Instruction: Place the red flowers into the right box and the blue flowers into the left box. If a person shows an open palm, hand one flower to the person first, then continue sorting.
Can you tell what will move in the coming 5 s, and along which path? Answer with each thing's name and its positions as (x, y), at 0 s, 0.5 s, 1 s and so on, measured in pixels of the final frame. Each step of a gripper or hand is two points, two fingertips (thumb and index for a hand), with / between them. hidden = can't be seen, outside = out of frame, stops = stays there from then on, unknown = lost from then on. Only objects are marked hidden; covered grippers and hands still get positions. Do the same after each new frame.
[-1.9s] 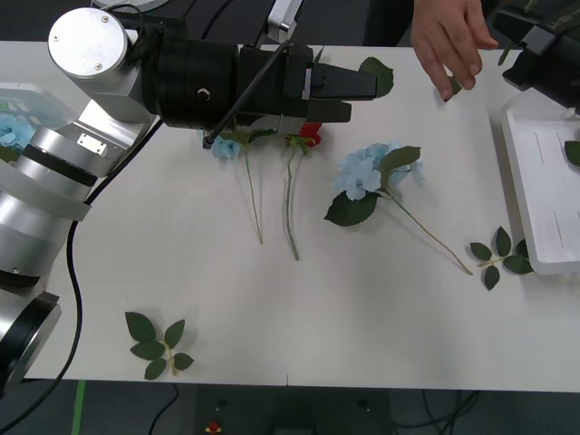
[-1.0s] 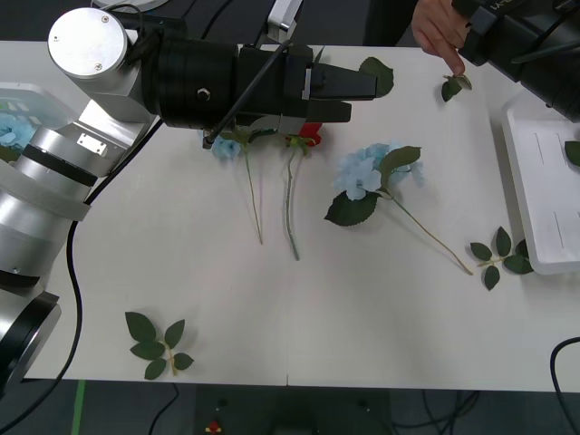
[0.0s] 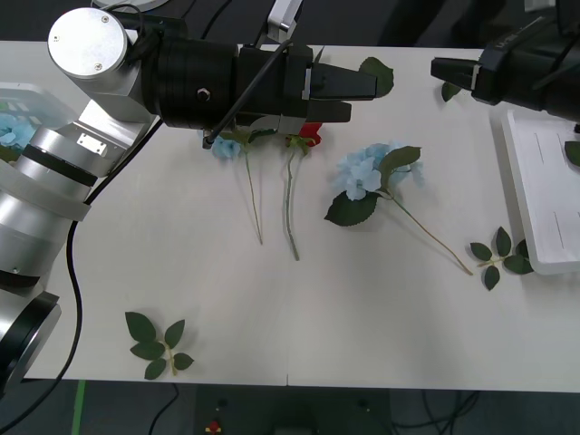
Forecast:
blue hydrangea flower: (384, 185) (384, 185) (384, 185) (384, 186) (385, 185) (386, 165) (386, 146) (391, 115) (356, 82) (359, 51) (360, 54)
blue hydrangea flower: (241, 138) (241, 138) (241, 138) (241, 138) (241, 138) (241, 138) (241, 138) (241, 138) (243, 137) (236, 137) (211, 99)
robot's left gripper: (373, 86)/(351, 109) (346, 82)/(329, 106) (235, 33)/(207, 94) (223, 43)/(184, 108) (246, 127)/(207, 162) (229, 153)/(188, 174) (254, 152)/(209, 164) (258, 180)/(213, 184) (254, 183)/(220, 185) (235, 182)/(235, 182) (229, 161)/(229, 161)
robot's right gripper: (436, 61)/(481, 31) (477, 155)/(516, 140) (427, 211)/(468, 191) (394, 198)/(432, 174) (392, 202)/(418, 185) (402, 196)/(402, 196) (394, 195)/(395, 195) (395, 140)/(395, 140) (355, 108)/(355, 108) (355, 66)/(355, 66) (364, 80)/(364, 79)

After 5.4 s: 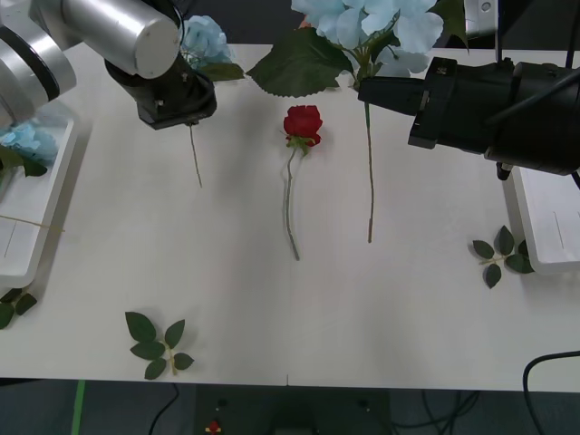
blue hydrangea flower: (362, 57) (384, 37) (432, 18) (447, 18) hidden hidden hidden hidden hidden hidden hidden
blue hydrangea flower: (192, 69) (131, 36) (57, 6) (23, 2) (23, 2) (23, 2) hidden hidden hidden hidden hidden
human hand: outside outside (396, 25)/(335, 68) (422, 26)/(361, 71) outside outside outside outside outside outside outside
robot's left gripper: (195, 120)/(194, 120) (144, 92)/(144, 92) (38, 16)/(38, 16) (6, 30)/(6, 30) (6, 30)/(6, 30) (6, 30)/(6, 30) outside outside outside outside outside
robot's right gripper: (360, 83)/(360, 83) (384, 26)/(384, 26) outside outside outside outside outside outside (409, 84)/(449, 89) (347, 136)/(395, 154) (296, 141)/(342, 157)

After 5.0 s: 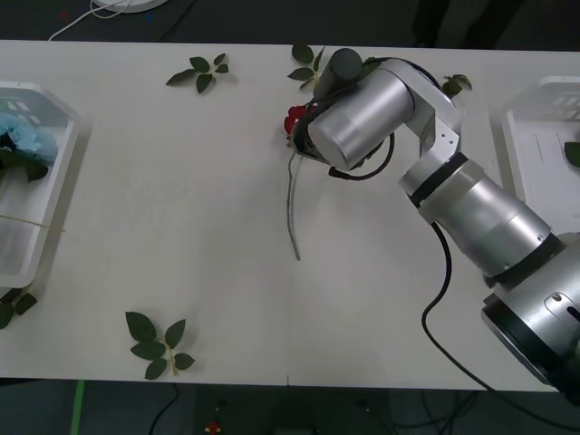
red rose: (299, 154) (299, 154) (300, 154) (304, 155) (319, 149) (364, 111) (492, 62) hidden hidden hidden hidden
robot's left gripper: outside outside outside outside outside (27, 15)/outside (20, 89)/outside (61, 167)/(50, 103) (121, 202)/(117, 143) (132, 209)/(128, 151) (130, 211)/(126, 152)
robot's right gripper: (296, 141)/(342, 157) (279, 151)/(323, 163) (280, 162)/(323, 170) (295, 167)/(307, 169) (300, 167)/(300, 167) (330, 139)/(330, 139) (484, 69)/(484, 69) outside outside outside outside

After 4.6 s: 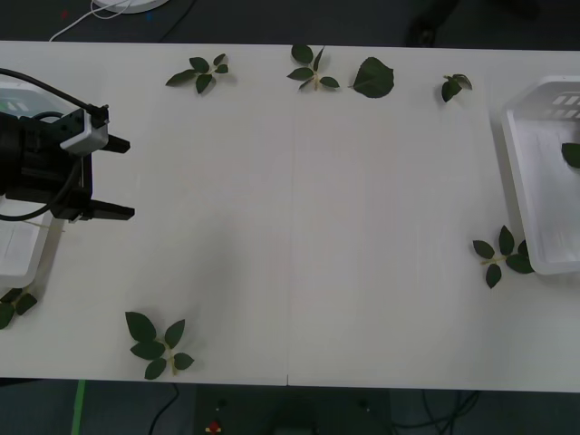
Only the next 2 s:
robot's right gripper: outside outside (551, 119)/outside (535, 121)/(575, 119) (543, 162)/(538, 141)

